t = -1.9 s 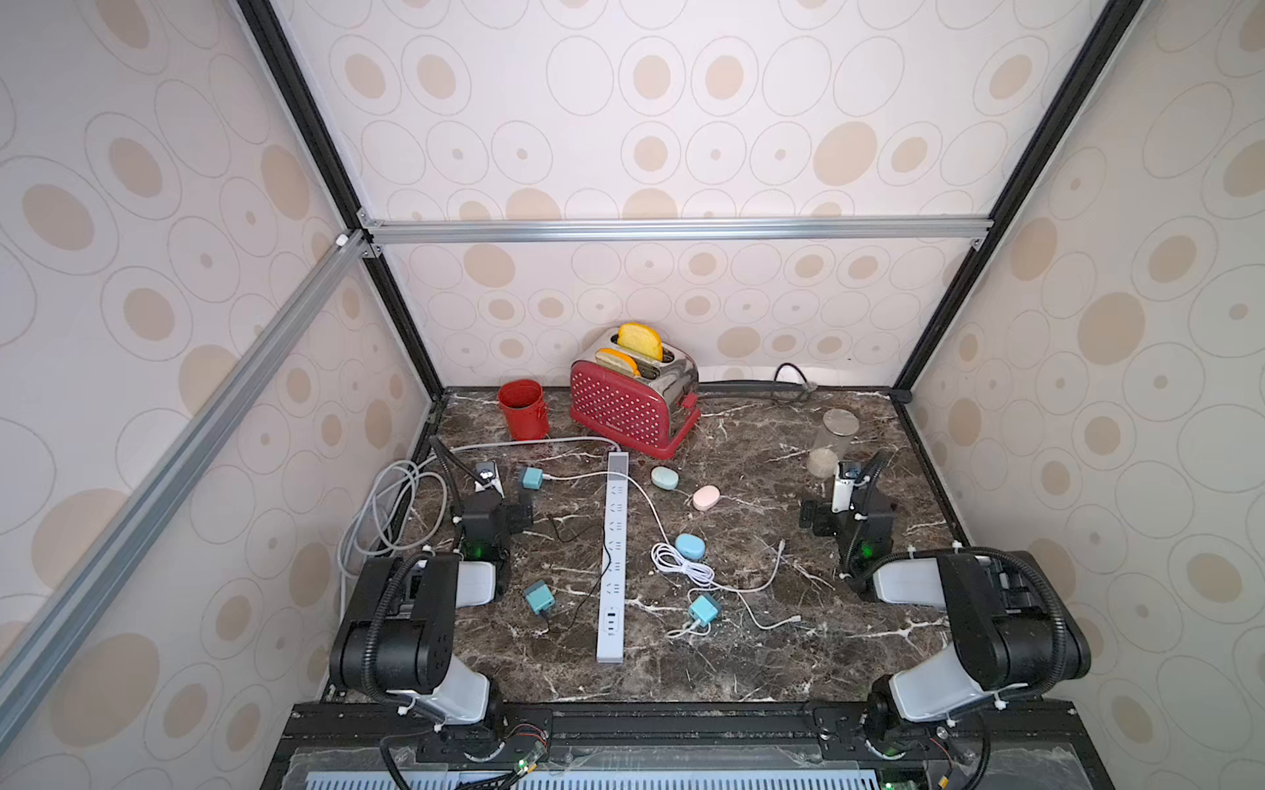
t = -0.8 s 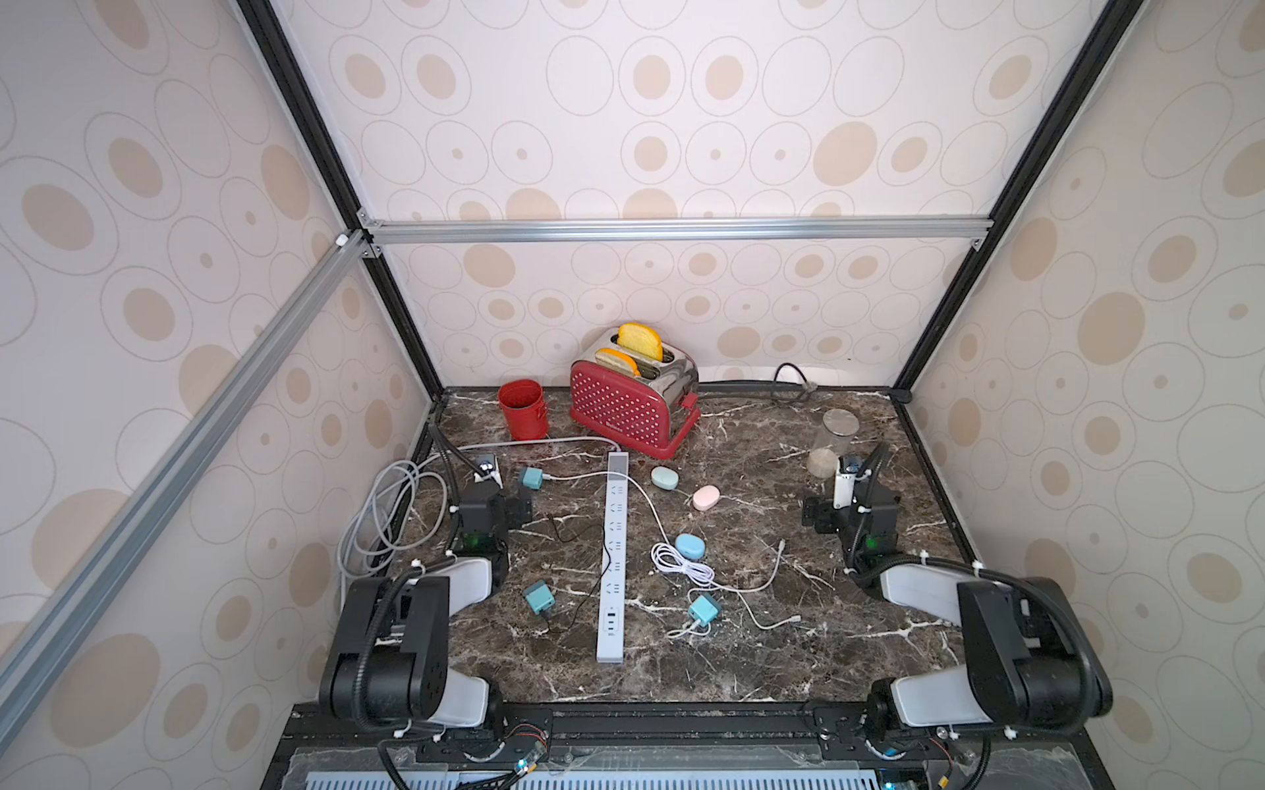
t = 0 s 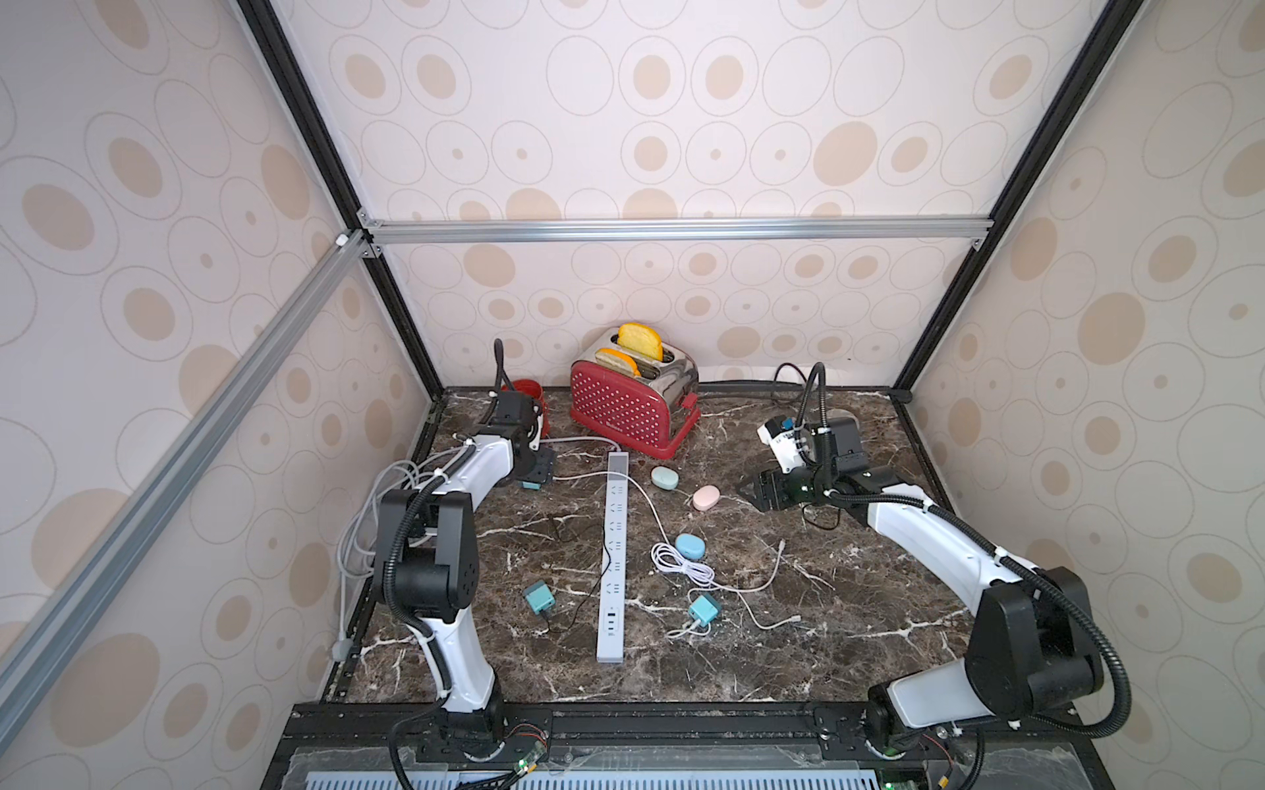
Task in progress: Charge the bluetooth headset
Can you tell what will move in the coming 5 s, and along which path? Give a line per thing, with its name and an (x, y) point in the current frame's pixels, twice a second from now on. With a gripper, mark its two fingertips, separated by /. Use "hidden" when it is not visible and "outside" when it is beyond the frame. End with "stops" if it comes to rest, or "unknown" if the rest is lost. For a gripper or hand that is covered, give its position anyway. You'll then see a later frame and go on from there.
teal charger with white cable: (532, 478) (532, 478) (532, 478) (532, 478) (532, 478) (531, 478) (528, 476) (533, 472) (556, 451) (580, 430) (599, 412)
robot's left gripper: (513, 466)/(547, 472) (515, 475)/(546, 479) (517, 468)/(544, 472) (515, 474)/(542, 479) (518, 468)/(541, 472) (515, 468)/(541, 473) (513, 474)/(535, 478) (513, 474)/(536, 478) (524, 472)/(544, 474) (573, 436)/(586, 425) (597, 423)/(604, 408)
robot's right gripper: (738, 489)/(764, 480) (735, 501)/(760, 493) (735, 501)/(760, 494) (730, 505)/(754, 497) (730, 507)/(753, 499) (728, 506)/(752, 497) (728, 507)/(752, 498) (727, 510)/(751, 500) (725, 506)/(748, 497) (675, 490)/(695, 487) (649, 475)/(667, 466)

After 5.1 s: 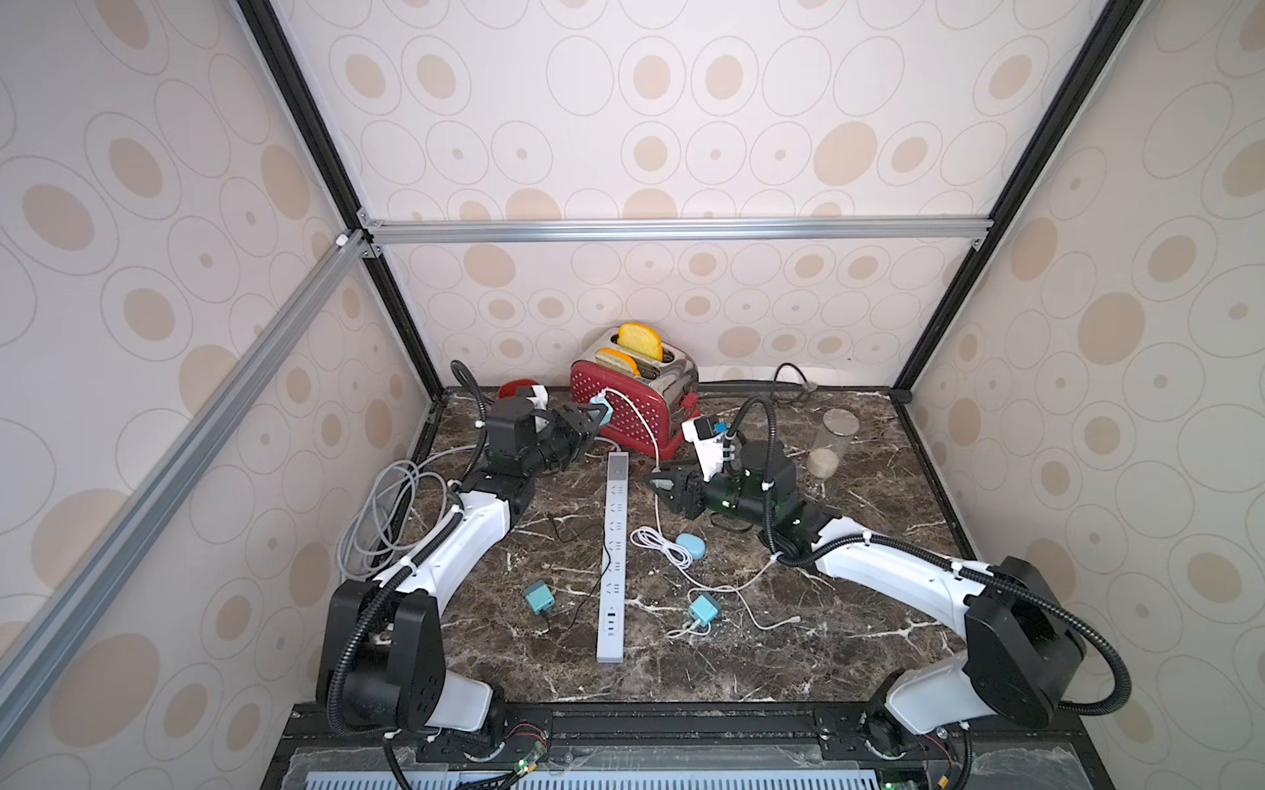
teal charger with white cable: (599, 411) (613, 425) (623, 427) (624, 425) (622, 428) (629, 437) (624, 461) (620, 471) (617, 478) stops
robot's left gripper: (599, 425)/(606, 409) (610, 440)/(618, 424) (619, 443)/(627, 427) (622, 441)/(630, 425) (625, 447)/(638, 423) (592, 444)/(616, 421) (536, 492)/(574, 479) (533, 532)/(570, 520) (538, 525)/(575, 514) stops
robot's right gripper: (644, 477)/(660, 467) (620, 469)/(635, 458) (615, 447)/(631, 437) (615, 435)/(629, 427) (613, 436)/(624, 429) (622, 445)/(633, 439) (620, 468)/(632, 465) (618, 478)/(631, 477) stops

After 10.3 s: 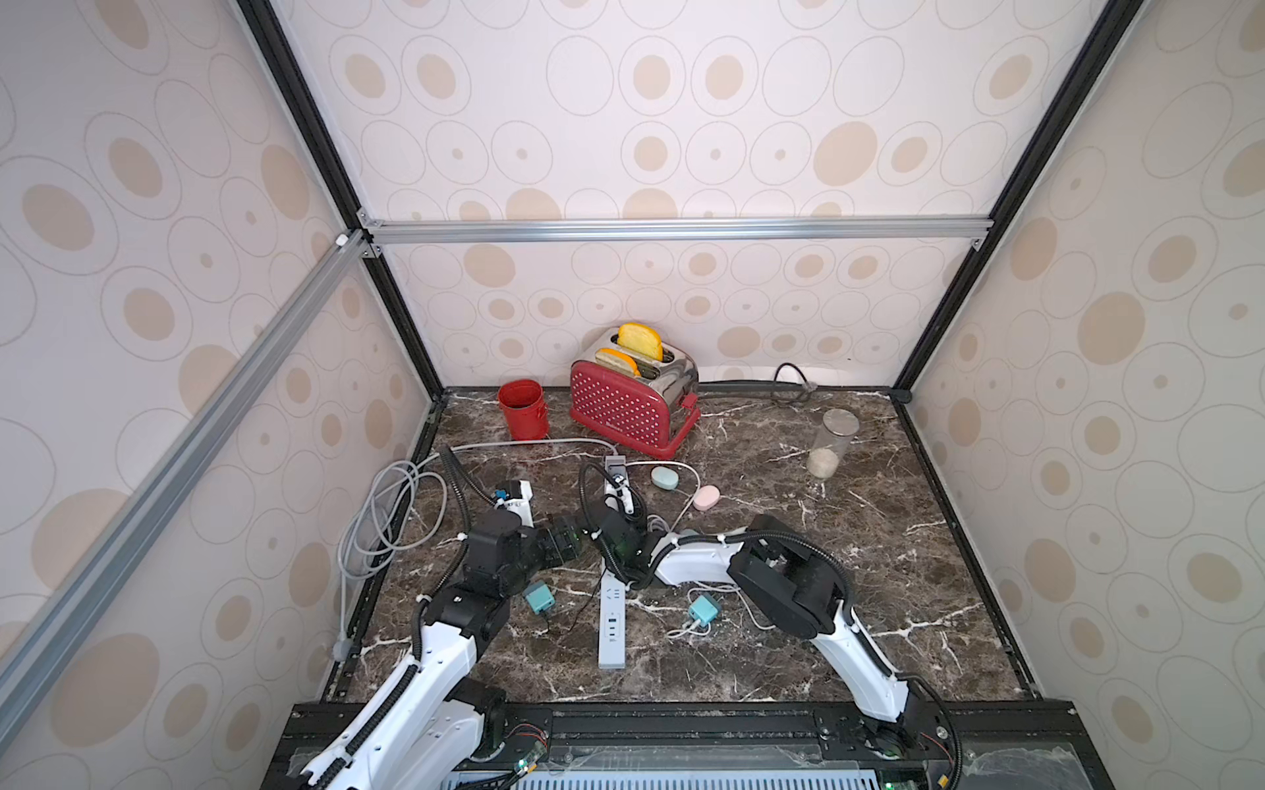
robot's right gripper: (609, 495)/(622, 494) (607, 496)/(623, 493) (598, 500)/(635, 489) (603, 481)/(639, 474) (608, 470)/(636, 468) (608, 475)/(633, 474) (610, 475)/(625, 475) stops

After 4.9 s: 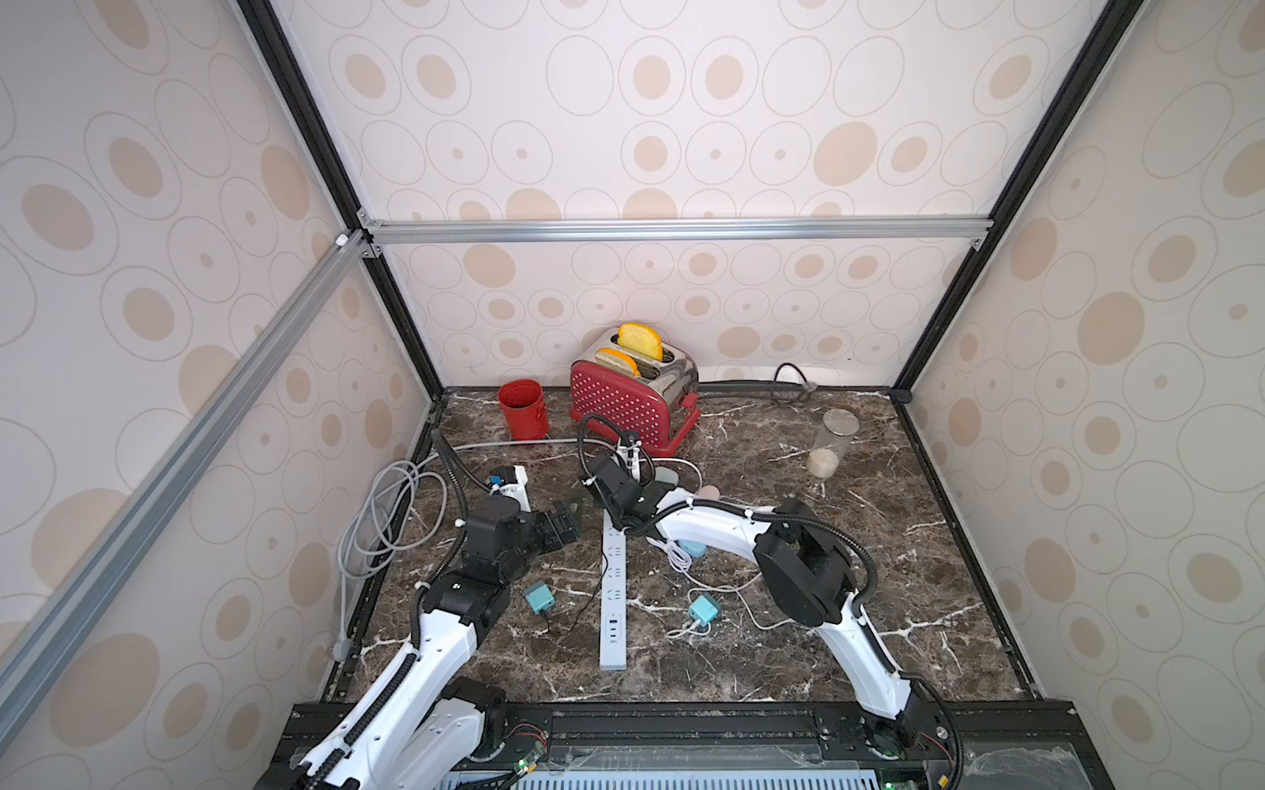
teal charger with black cable: (540, 598) (540, 598) (540, 598) (540, 598) (540, 598) (540, 598) (540, 598) (540, 598) (540, 598) (543, 591) (557, 539)
thin black cable: (591, 581) (591, 581) (591, 581) (591, 581) (591, 581) (591, 581) (591, 581) (591, 581) (591, 581) (592, 577) (599, 554)
robot's left gripper: (540, 513)/(580, 501) (541, 512)/(580, 500) (541, 513)/(580, 500) (542, 514)/(582, 501) (525, 494)/(566, 477) (507, 537)/(544, 524) (508, 605)/(548, 586) (526, 616)/(562, 593) (527, 615)/(557, 596) (531, 609)/(552, 597) (559, 547)/(571, 529)
robot's right gripper: (612, 481)/(624, 482) (610, 483)/(623, 484) (609, 484)/(621, 485) (608, 480)/(621, 481) (622, 512)/(652, 507) (675, 532)/(702, 521) (705, 552)/(732, 542) (688, 570)/(704, 566) (689, 575)/(704, 573) (689, 575)/(704, 573) (680, 558)/(691, 551)

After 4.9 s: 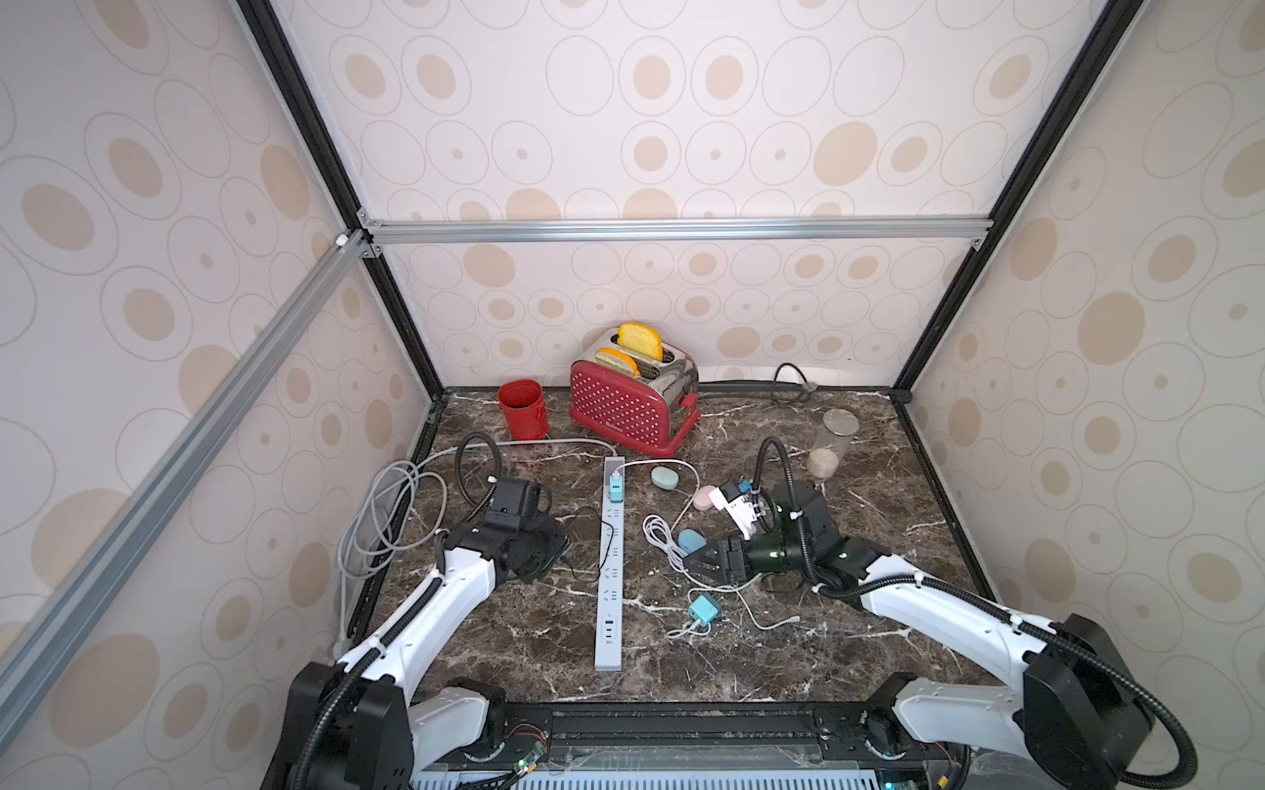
teal charger with black cable: (553, 543) (579, 510) (588, 510) (591, 510) (593, 512) (600, 514) (631, 526) (674, 532) (700, 535) hidden (638, 571)
thin black cable: (599, 557) (603, 533) (605, 533) (604, 534) (603, 535) (601, 538) (597, 550) (629, 564) (675, 580) (708, 593) (696, 596)
robot's left gripper: (555, 556)/(569, 539) (582, 519)/(587, 497) (591, 517)/(595, 496) (594, 518)/(598, 496) (599, 518)/(603, 496) (601, 523)/(606, 490) (559, 519)/(595, 496) (532, 526)/(573, 517) (537, 527)/(578, 518) (537, 535)/(577, 527) (541, 537)/(581, 530)
robot's right gripper: (684, 561)/(696, 555) (630, 555)/(641, 545) (604, 509)/(618, 500) (600, 521)/(612, 513) (589, 514)/(602, 506) (591, 511)/(599, 507) (634, 536)/(645, 535) (645, 555)/(658, 554) (727, 505)/(742, 504) (673, 562)/(688, 560) (612, 567)/(626, 567)

